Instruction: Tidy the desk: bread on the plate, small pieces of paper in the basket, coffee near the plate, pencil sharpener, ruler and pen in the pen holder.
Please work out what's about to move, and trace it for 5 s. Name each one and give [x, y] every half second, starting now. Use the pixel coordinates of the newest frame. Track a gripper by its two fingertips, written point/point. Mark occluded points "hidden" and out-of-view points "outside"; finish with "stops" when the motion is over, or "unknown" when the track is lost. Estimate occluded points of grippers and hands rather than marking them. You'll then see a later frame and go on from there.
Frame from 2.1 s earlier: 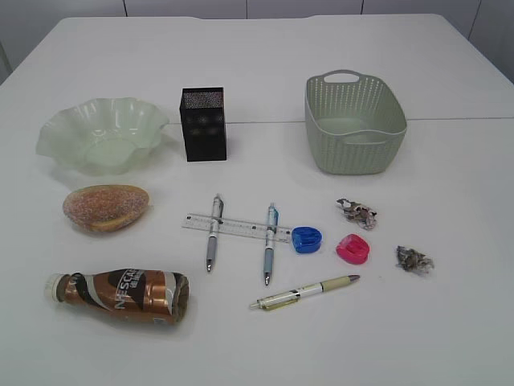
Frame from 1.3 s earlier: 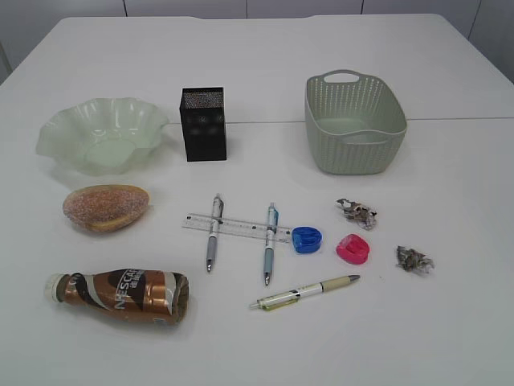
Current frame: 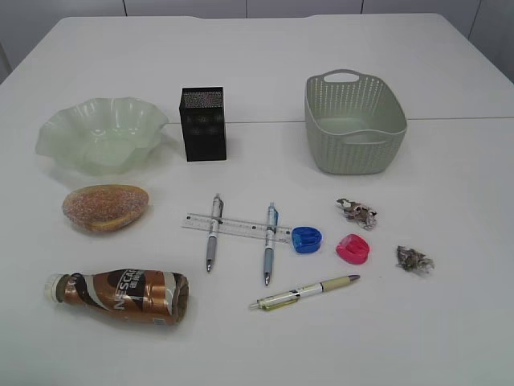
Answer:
sugared bread roll: [106, 207] [106, 207] [106, 207] [106, 207] [106, 207] [106, 207] [106, 207] [108, 203] [110, 202] [119, 221] [117, 172]
robot's left gripper: outside outside outside outside/[21, 157] [54, 156]/[72, 182] [88, 184]/[103, 211] [93, 188]/[106, 217] [99, 190]/[112, 219] [109, 201]/[114, 208] [115, 223]/[121, 227] [116, 193]/[124, 194]

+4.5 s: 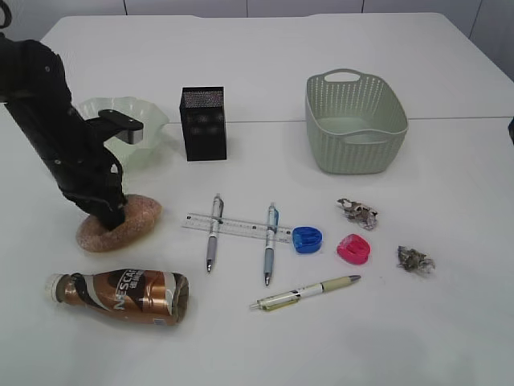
sugared bread roll: [119, 223] [118, 174] [116, 125] [101, 105] [110, 124] [128, 142] [132, 144] stops
robot's left gripper: [115, 222]/[121, 226] [116, 194]/[124, 196] [120, 128]/[129, 127] [86, 93]/[96, 92] [81, 113]/[107, 111] [68, 114]/[107, 113] [56, 94]/[96, 93] [43, 62]/[86, 57] outside/[7, 73] outside outside
robot's right gripper: outside outside outside outside outside outside outside [512, 167]/outside [477, 185]/outside [462, 192]/[511, 194] [429, 229]/[472, 231]

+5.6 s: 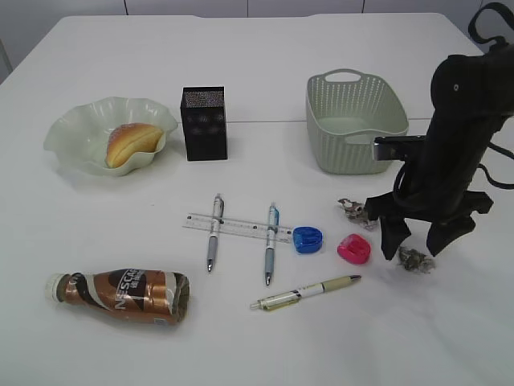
crumpled paper ball: [415, 260] [415, 260] [415, 260] [417, 260] [418, 260] [419, 255] [418, 218] [404, 136] hidden hidden hidden
robot's right gripper: [391, 254]/[429, 250] [402, 250]/[439, 243] [400, 258]/[437, 251] [401, 259]/[437, 252] [401, 266]/[436, 259] [418, 264]/[420, 264] [424, 235]/[424, 235] [395, 108]/[395, 108] [367, 101]/[367, 101] [340, 103]/[373, 100] [350, 86]/[384, 84]

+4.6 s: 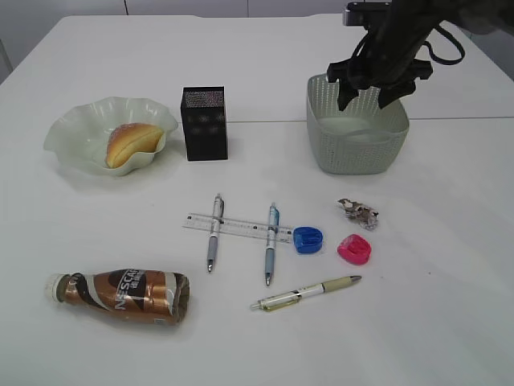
elongated crumpled paper scrap: [358, 213] [358, 213] [358, 213] [358, 213] [358, 213] [358, 213] [360, 214] [364, 215] [363, 207] [360, 182] [372, 101]
robot's right gripper: [340, 105]/[374, 103] [350, 81]/[384, 80] [356, 96]/[393, 97] [352, 144]/[388, 138] [346, 203]/[379, 197] [351, 217]/[382, 209] [347, 212]/[378, 204] [348, 225]/[378, 217] [363, 222]/[364, 222] [354, 187]/[354, 187] [368, 103]/[369, 103]

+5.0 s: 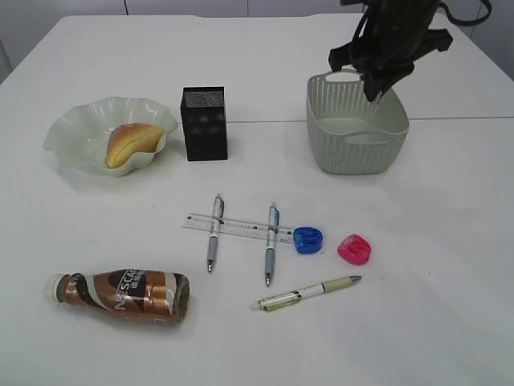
elongated crumpled paper scrap: [373, 92] [372, 111] [371, 129] [370, 140] stops
robot's right gripper: [368, 95]/[369, 94] [371, 84]/[381, 82] [350, 98]/[382, 96] [340, 90]/[372, 92] [358, 104]/[394, 105] [371, 102]/[409, 103] [372, 95]/[411, 97] [345, 116]/[382, 113] [305, 123]/[341, 119] [210, 176]/[236, 153] [182, 214]/[206, 188]

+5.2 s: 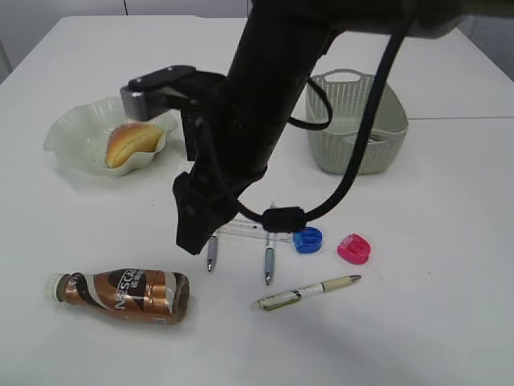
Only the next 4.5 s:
robot's right gripper: [185, 248]/[206, 218] [124, 295]/[141, 252] [107, 283]/[131, 236] [102, 288]/[119, 241] [126, 289]/[141, 248] [134, 318]/[146, 275] [143, 309]/[155, 267] [152, 324]/[164, 282] [158, 335]/[170, 293] [140, 318]/[154, 277]

